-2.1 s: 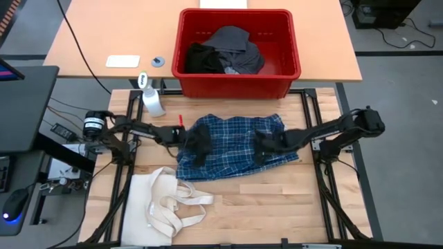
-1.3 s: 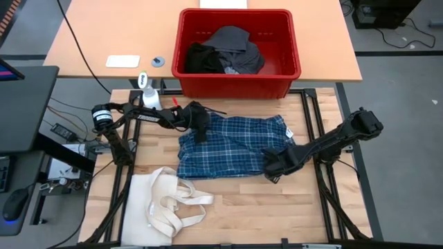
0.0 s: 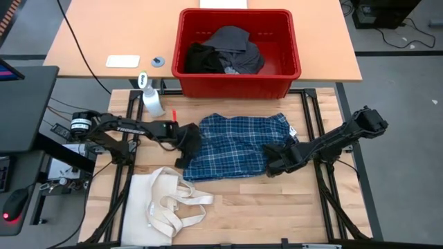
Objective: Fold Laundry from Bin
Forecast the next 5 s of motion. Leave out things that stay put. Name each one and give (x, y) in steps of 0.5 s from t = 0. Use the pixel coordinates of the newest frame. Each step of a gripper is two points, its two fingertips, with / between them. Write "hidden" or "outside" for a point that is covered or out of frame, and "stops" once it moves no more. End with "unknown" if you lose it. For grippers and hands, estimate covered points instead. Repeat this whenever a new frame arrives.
blue plaid shorts: (237, 146) (237, 146) (235, 145) (236, 144) (237, 143) (241, 146) (243, 148) (242, 148) (252, 152) (250, 153) (248, 155)
robot's left gripper: (198, 151)/(196, 159) (196, 150)/(194, 159) (201, 159)/(199, 168) (205, 155)/(202, 165) (192, 158)/(189, 167) (215, 176)/(211, 185) (201, 164)/(197, 173) (193, 154)/(192, 163) (213, 173)/(210, 182) (210, 182)/(205, 190) (212, 159)/(210, 169)
robot's right gripper: (271, 155)/(273, 152) (286, 156)/(287, 155) (283, 139)/(283, 138) (276, 120)/(276, 119) (253, 147)/(254, 146) (268, 157)/(268, 156) (279, 150)/(280, 150) (278, 158)/(278, 157) (271, 139)/(271, 139) (257, 132)/(257, 132) (258, 151)/(259, 150)

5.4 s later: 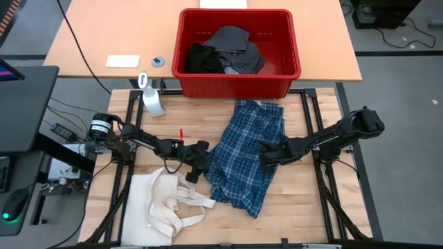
robot's left gripper: (211, 163)/(208, 172) (208, 167)/(205, 176) (211, 169)/(207, 178) (216, 169)/(212, 178) (211, 181)/(207, 190) (217, 183)/(214, 193) (216, 175)/(213, 184) (217, 173)/(214, 179) (220, 163)/(220, 164) (224, 158)/(224, 159) (225, 162)/(225, 163)
robot's right gripper: (269, 153)/(270, 153) (297, 149)/(297, 148) (273, 145)/(273, 145) (263, 121)/(263, 121) (263, 118)/(263, 117) (263, 153)/(264, 150) (260, 159)/(261, 156) (256, 165)/(257, 162) (259, 178)/(260, 174) (244, 179)/(245, 169) (232, 173)/(235, 162)

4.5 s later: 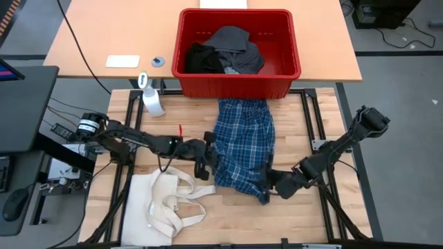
blue plaid shorts: (244, 149) (244, 149) (243, 149) (242, 147) (241, 147) (241, 147) (241, 146) (240, 146) (240, 147) (237, 145) (233, 142)
robot's left gripper: (224, 158)/(224, 159) (225, 162)/(225, 163) (216, 167)/(215, 168) (205, 171)/(202, 182) (212, 164)/(211, 174) (216, 173)/(215, 182) (223, 188)/(217, 198) (227, 175)/(225, 185) (225, 176)/(225, 177) (213, 156)/(213, 156) (206, 153)/(206, 153)
robot's right gripper: (244, 179)/(245, 169) (232, 173)/(235, 162) (235, 170)/(235, 169) (236, 162)/(236, 161) (234, 161)/(234, 160) (233, 159)/(234, 158) (233, 155)/(234, 155) (233, 155)/(234, 154) (237, 164)/(238, 160) (256, 182)/(257, 174) (240, 198)/(240, 189)

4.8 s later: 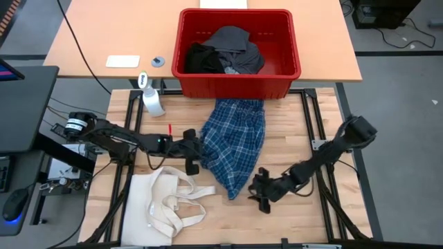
robot's left gripper: (206, 152)/(206, 153) (206, 153)/(206, 153) (205, 153)/(205, 154) (205, 154)/(205, 154) (204, 158)/(204, 159) (203, 162)/(203, 163) (202, 165)/(202, 165) stops
robot's right gripper: (247, 198)/(247, 189) (236, 178)/(238, 169) (244, 180)/(246, 172) (242, 187)/(244, 179) (233, 194)/(236, 182) (239, 182)/(243, 175) (239, 190)/(240, 181) (240, 197)/(239, 185) (245, 200)/(248, 181) (239, 187)/(242, 174) (236, 175)/(238, 167)

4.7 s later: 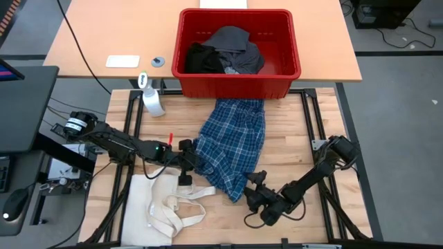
blue plaid shorts: (230, 145) (235, 145) (240, 144) (245, 144) (244, 134) (244, 138) (249, 144) (260, 147) (270, 155) (268, 155) (262, 158)
robot's left gripper: (199, 164)/(199, 165) (199, 167)/(199, 167) (194, 157)/(194, 158) (198, 112)/(198, 113) (221, 111)/(221, 112) (204, 141)/(203, 142) (209, 129)/(209, 133) (210, 136)/(207, 148) (211, 127)/(209, 138) (221, 132)/(217, 142) (233, 160)/(228, 170)
robot's right gripper: (238, 184)/(241, 172) (238, 174)/(239, 172) (254, 155)/(254, 154) (290, 108)/(291, 108) (280, 93)/(280, 92) (287, 101)/(288, 100) (292, 102)/(293, 101) (302, 118)/(302, 117) (309, 123)/(309, 122) (306, 120)/(307, 119) (304, 115)/(304, 114)

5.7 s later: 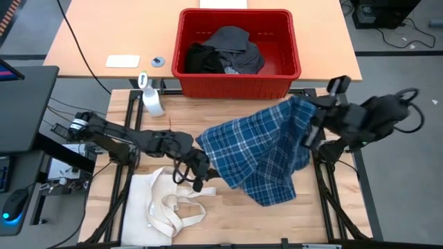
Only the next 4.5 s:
blue plaid shorts: (260, 151) (262, 137) (261, 131) (260, 137) (263, 138) (267, 135) (272, 131) (269, 131) (268, 131) (253, 134)
robot's left gripper: (235, 166)/(230, 176) (234, 160)/(230, 170) (227, 162)/(226, 169) (220, 116)/(222, 122) (224, 141)/(224, 148) (220, 159)/(220, 165) (223, 145)/(224, 152) (234, 147)/(235, 152) (258, 136)/(260, 142) (248, 141)/(251, 148)
robot's right gripper: (291, 97)/(291, 96) (291, 81)/(291, 81) (286, 85)/(287, 84) (286, 97)/(286, 96) (291, 88)/(291, 87) (309, 81)/(309, 80) (308, 79)/(309, 79) (304, 78)/(304, 78) (297, 81)/(297, 81) (290, 81)/(291, 81)

